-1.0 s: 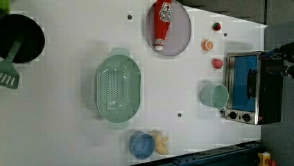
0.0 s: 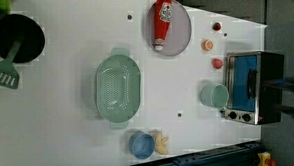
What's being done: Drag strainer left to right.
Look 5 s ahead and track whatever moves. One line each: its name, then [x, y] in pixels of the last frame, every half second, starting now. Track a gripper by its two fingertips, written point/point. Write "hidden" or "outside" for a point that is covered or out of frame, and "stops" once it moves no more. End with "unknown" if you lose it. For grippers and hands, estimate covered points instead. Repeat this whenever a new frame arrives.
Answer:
green oval strainer: [118, 88] [118, 88] [118, 88] [119, 89] [124, 89] [135, 89] [156, 86] [178, 86] [193, 88] [197, 88] [199, 88]
black robot gripper: [261, 84]/[273, 107] [211, 85]/[220, 107] [160, 86]/[167, 108] [117, 86]/[122, 107] [126, 83]/[129, 104] [140, 81]/[142, 102] [162, 78]/[162, 98] [180, 79]/[181, 97] [195, 81]/[196, 98] [201, 81]/[204, 99] [210, 80]/[216, 99]

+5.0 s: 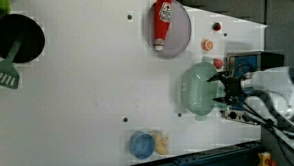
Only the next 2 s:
black robot gripper: [206, 81]/[212, 99] [254, 72]/[263, 93] [289, 84]/[293, 104] [286, 85]/[293, 105] [284, 85]/[293, 105]

